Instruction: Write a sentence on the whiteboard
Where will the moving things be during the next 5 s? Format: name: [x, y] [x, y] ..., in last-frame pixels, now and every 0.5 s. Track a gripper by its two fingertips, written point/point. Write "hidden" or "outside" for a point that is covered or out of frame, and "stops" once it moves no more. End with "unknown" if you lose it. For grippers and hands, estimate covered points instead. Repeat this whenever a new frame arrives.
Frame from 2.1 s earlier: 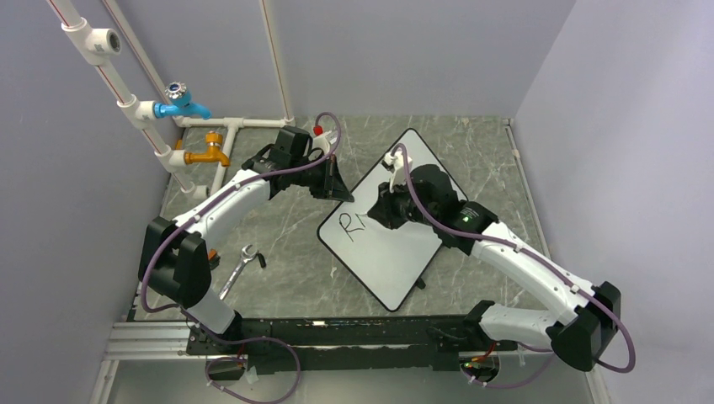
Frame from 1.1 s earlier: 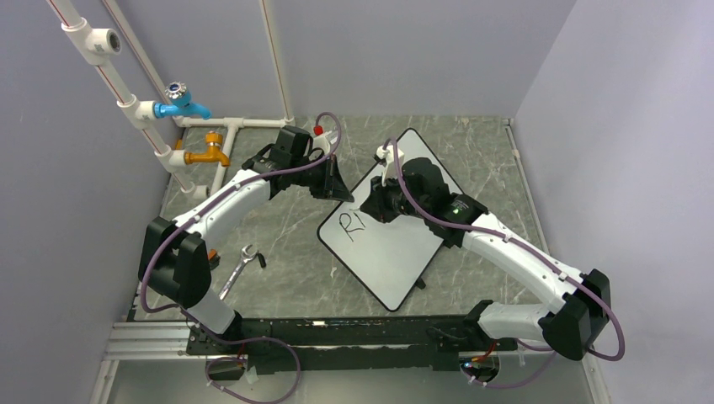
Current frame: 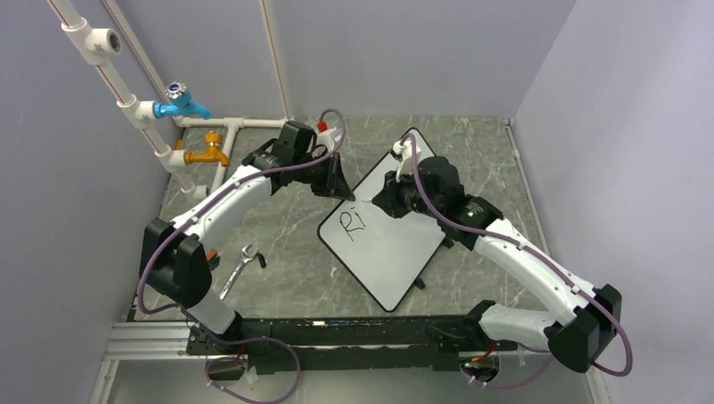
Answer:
white marker pen: [374, 201] [383, 196] [383, 200] [378, 200] [375, 202] [374, 206] [379, 208] [380, 214] [377, 212] [381, 196] [383, 196]
robot's right gripper: [374, 200]/[377, 198] [384, 193]/[386, 192] [382, 199]/[385, 198] [378, 200]/[380, 198] [375, 199]/[377, 198] [373, 205]/[376, 203] [379, 205]/[381, 203] [381, 212]/[383, 211] [375, 211]/[377, 209] [383, 193]/[385, 192] [383, 197]/[386, 197]

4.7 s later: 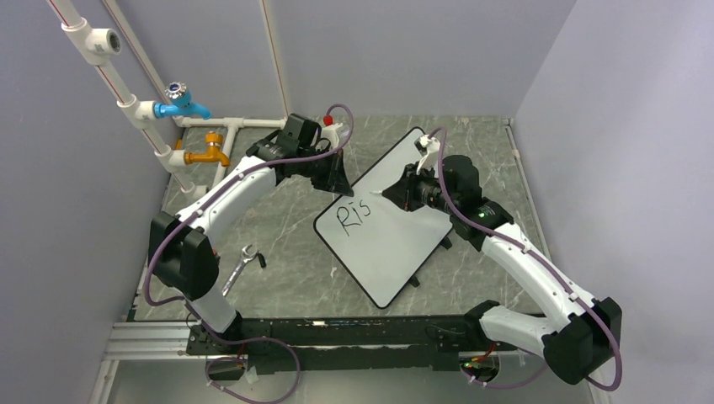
white marker pen: [384, 193] [382, 199] [382, 200] [382, 195] [380, 196] [381, 202] [387, 200] [396, 188] [401, 198] [398, 217] [389, 231]
robot's right gripper: [384, 192]/[386, 191] [383, 200]/[385, 199] [383, 199]/[386, 198] [382, 193]/[385, 192] [379, 194]/[381, 194] [381, 202]/[383, 201] [388, 200]/[391, 200] [397, 183]/[400, 183] [402, 197]/[405, 196] [399, 215]/[402, 214] [391, 229]/[393, 228]

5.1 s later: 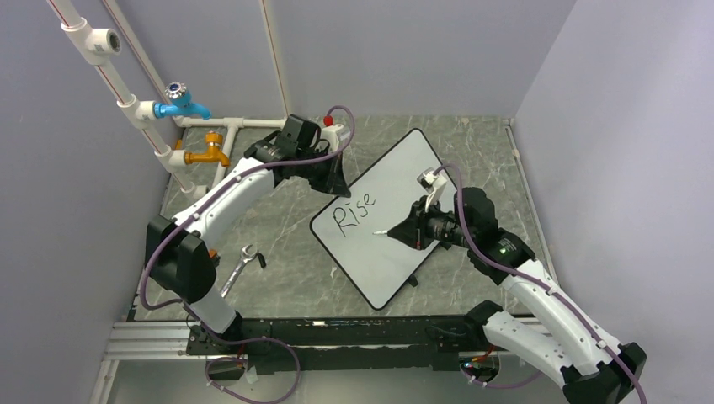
white marker pen: [388, 233] [380, 248] [374, 248] [370, 248] [368, 249] [370, 255] [370, 250] [371, 247] [377, 245] [376, 233] [374, 229]
robot's right gripper: [389, 232]/[391, 230] [381, 246]/[382, 244] [374, 246]/[376, 244] [369, 247]/[371, 245] [365, 247]/[367, 246] [370, 254]/[372, 252] [369, 245]/[372, 244] [370, 245]/[372, 243] [378, 245]/[380, 243] [376, 227]/[378, 225] [373, 225]/[375, 224]

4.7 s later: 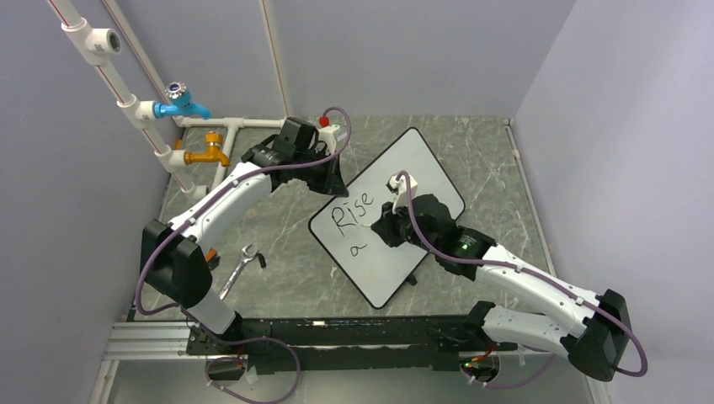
white marker pen: [374, 228] [375, 230] [378, 236] [377, 235] [378, 230] [383, 233] [385, 234] [384, 231] [389, 225] [391, 220] [386, 218]
robot's right gripper: [373, 225]/[376, 224] [374, 228]/[377, 226] [381, 239]/[383, 238] [377, 235]/[379, 233] [377, 228]/[379, 227] [383, 232]/[386, 230] [380, 238]/[382, 236] [380, 231]/[383, 229] [391, 221]/[394, 220] [391, 217]/[393, 216] [386, 216]/[389, 215]

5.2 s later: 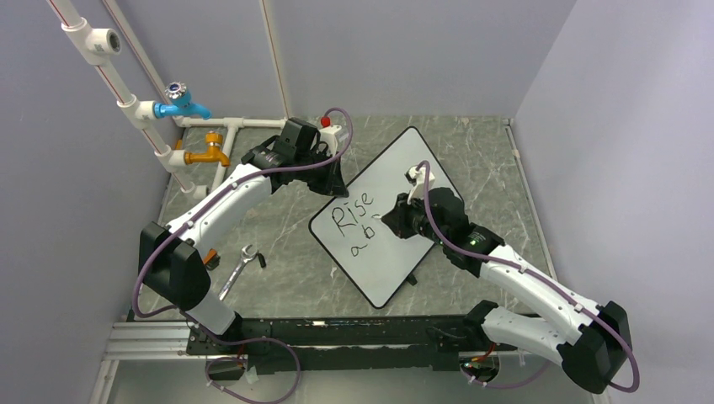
white marker pen: [384, 220] [390, 225] [395, 228] [393, 219] [392, 215] [394, 209] [393, 206] [395, 210] [398, 216] [399, 213] [398, 204]
robot's right gripper: [383, 218]/[386, 217] [388, 229]/[390, 228] [395, 225]/[398, 225] [392, 218]/[395, 217] [389, 215]/[392, 214] [396, 206]/[399, 205] [393, 204]/[396, 203] [394, 208]/[396, 207] [399, 216]/[402, 216] [399, 214]/[402, 214] [397, 202]/[400, 201]

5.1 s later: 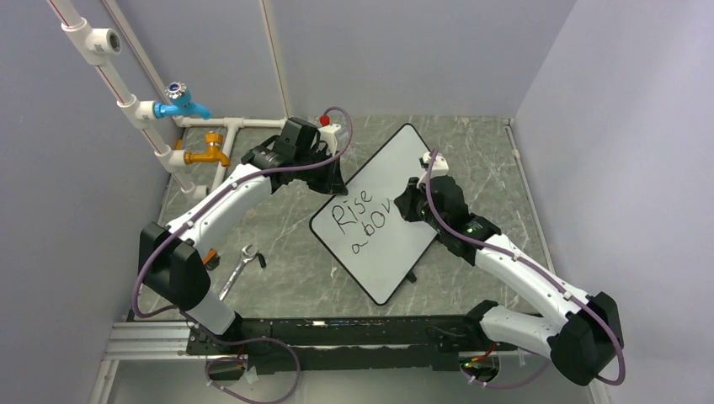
white marker pen: [397, 202] [399, 199] [405, 198] [404, 203] [405, 202] [405, 196] [401, 198] [403, 205] [405, 206] [407, 196] [409, 186]
robot's right gripper: [396, 200]/[399, 200] [400, 196]/[403, 196] [406, 195]/[409, 194] [404, 201]/[407, 201] [405, 200]/[408, 200] [404, 195]/[407, 195] [399, 196]/[402, 196] [400, 207]/[402, 207] [405, 209]/[408, 209] [409, 200]/[411, 200] [408, 180]/[411, 180]

